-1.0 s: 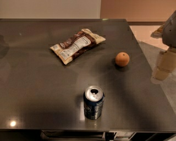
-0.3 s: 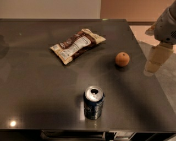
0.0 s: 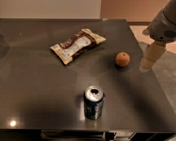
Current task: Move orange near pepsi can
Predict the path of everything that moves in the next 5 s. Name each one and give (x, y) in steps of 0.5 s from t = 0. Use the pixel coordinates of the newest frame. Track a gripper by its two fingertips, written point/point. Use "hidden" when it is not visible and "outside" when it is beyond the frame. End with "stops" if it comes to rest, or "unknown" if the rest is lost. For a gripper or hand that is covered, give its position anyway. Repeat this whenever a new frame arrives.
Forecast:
orange: (122, 59) (122, 59) (122, 59) (122, 59) (122, 59) (122, 60) (121, 61) (117, 70) (112, 80) (110, 88) (110, 91)
robot gripper: (143, 70)/(143, 33) (136, 67)/(138, 35) (128, 67)/(131, 39) (124, 68)/(127, 44) (120, 69)/(123, 49) (120, 66)/(120, 55) (120, 67)/(119, 56) (118, 78)/(112, 65) (116, 88)/(106, 74) (114, 96)/(103, 81) (114, 100)/(102, 84)

